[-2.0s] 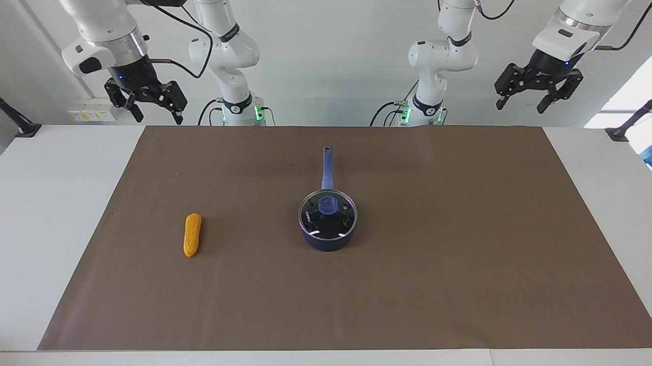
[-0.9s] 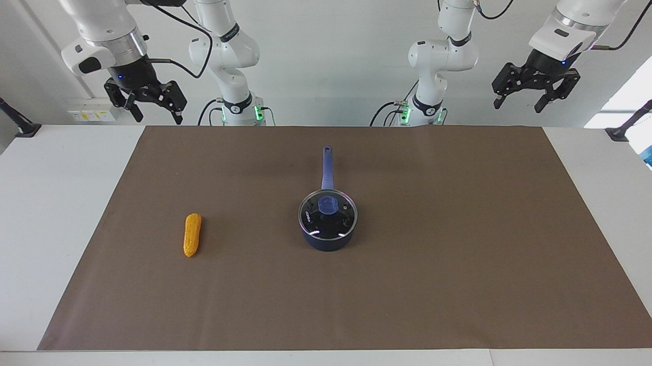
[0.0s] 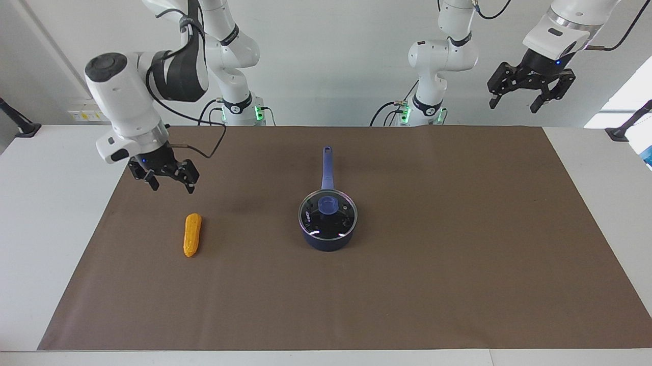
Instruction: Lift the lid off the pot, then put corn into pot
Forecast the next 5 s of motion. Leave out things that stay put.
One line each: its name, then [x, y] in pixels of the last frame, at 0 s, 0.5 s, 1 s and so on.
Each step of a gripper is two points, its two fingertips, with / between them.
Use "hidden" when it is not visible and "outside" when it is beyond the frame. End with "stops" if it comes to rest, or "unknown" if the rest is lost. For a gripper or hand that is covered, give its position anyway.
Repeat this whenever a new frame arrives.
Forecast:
yellow corn cob: [192, 235] [192, 235] [192, 235] [192, 235] [192, 235] [192, 235] [192, 235] [192, 235] [191, 236] [181, 231] [168, 200]
robot's left gripper: [495, 106]/[533, 109] [464, 111]/[503, 117] [412, 133]/[449, 140] [360, 153]/[394, 159] [325, 180]/[356, 184] [317, 200]/[347, 203] [313, 207]/[344, 209] [314, 208]/[344, 210] [313, 208]/[341, 208] [319, 209]/[338, 209] [320, 199]/[340, 199]
robot's right gripper: [157, 188]/[190, 190] [163, 226]/[193, 229] [163, 228]/[193, 232] [164, 228]/[194, 231] [166, 228]/[196, 231] [170, 229]/[199, 232] [178, 242]/[206, 245] [178, 240]/[206, 243] [185, 236]/[198, 237] [176, 235]/[188, 237] [160, 201]/[173, 204]

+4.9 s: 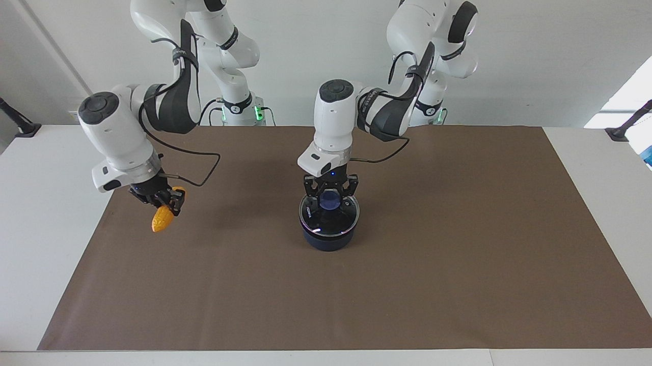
yellow corn cob: [168, 209] [167, 172] [196, 176] [263, 190] [309, 205] [328, 216] [327, 219] [323, 216] [326, 216] [331, 221] [338, 222]
glass lid with blue knob: [329, 210] [340, 205] [397, 226] [450, 234] [488, 235] [499, 236] [498, 237] stops
robot's left gripper: [320, 204]/[339, 204] [330, 198]/[349, 197] [388, 219]/[407, 219] [443, 228]/[463, 231] [491, 227]/[511, 233] [494, 229]/[513, 234] [494, 230]/[512, 236] [491, 230]/[510, 236] [489, 229]/[507, 234] [489, 227]/[518, 233] [507, 205]/[540, 212]
robot's right gripper: [164, 209]/[176, 212] [162, 174]/[174, 177] [193, 176]/[205, 180] [263, 191]/[272, 196] [308, 208]/[317, 213] [327, 219]/[335, 225] [324, 220]/[334, 225] [319, 215]/[330, 217] [321, 217]/[333, 217] [326, 222]/[339, 221] [313, 221]/[342, 219]

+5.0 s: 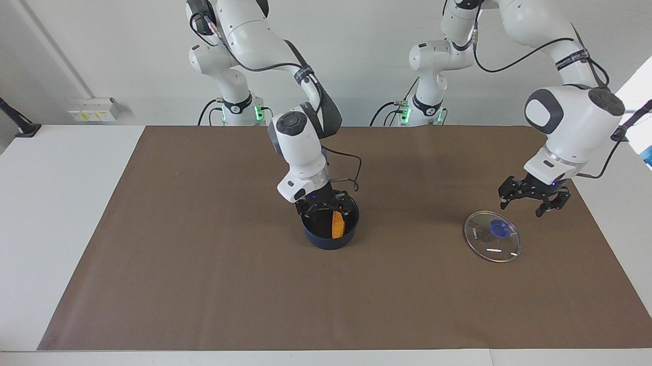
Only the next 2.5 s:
robot's left gripper: [504, 208]/[537, 215] [519, 165]/[558, 170] [525, 131]/[566, 137] [514, 114]/[555, 119] [512, 112]/[553, 117] [515, 107]/[555, 110]
robot's right gripper: [315, 221]/[343, 220] [267, 197]/[299, 196] [199, 173]/[232, 173] [155, 143]/[192, 143] [137, 125]/[175, 124] [137, 124]/[175, 122]

